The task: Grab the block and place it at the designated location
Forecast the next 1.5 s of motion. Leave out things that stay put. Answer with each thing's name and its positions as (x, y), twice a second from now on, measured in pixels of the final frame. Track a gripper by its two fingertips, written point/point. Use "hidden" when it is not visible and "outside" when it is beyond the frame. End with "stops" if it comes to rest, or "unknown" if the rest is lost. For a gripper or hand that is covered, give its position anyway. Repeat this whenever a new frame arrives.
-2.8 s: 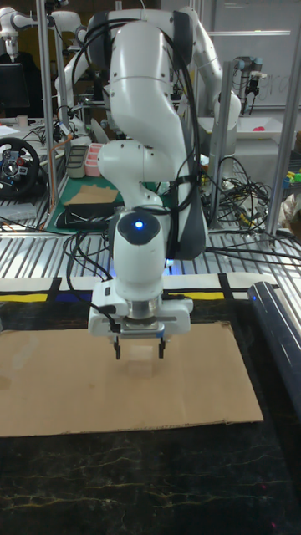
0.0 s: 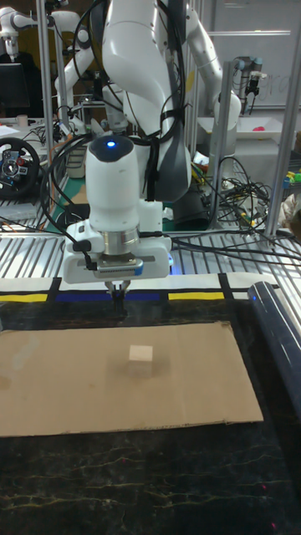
robot gripper: (117, 312)/(121, 312) (114, 309)/(118, 309) (111, 306)/(115, 306) (108, 303)/(112, 303)

